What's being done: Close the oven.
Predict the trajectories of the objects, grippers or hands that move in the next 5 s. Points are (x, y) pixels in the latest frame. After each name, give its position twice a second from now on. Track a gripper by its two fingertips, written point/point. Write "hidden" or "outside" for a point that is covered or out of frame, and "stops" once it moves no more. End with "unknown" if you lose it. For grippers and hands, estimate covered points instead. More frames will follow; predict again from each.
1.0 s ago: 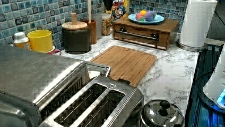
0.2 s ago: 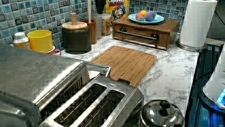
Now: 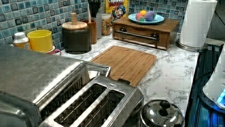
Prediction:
black robot gripper: (93, 17)/(95, 17) (93, 39)/(95, 38) (88, 48)/(90, 48) (88, 55)/(90, 56) (86, 64)/(88, 65) (80, 64)/(83, 65) (82, 65)/(84, 66) (83, 66)/(86, 66) (84, 67)/(87, 67) (82, 62)/(85, 63) (81, 57)/(84, 58)

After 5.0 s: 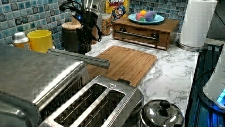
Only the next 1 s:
glass oven door with metal handle: (73, 72) (71, 71) (70, 69)
black robot gripper: (81, 57)/(84, 58) (76, 54)/(79, 54) (72, 50)/(75, 51)

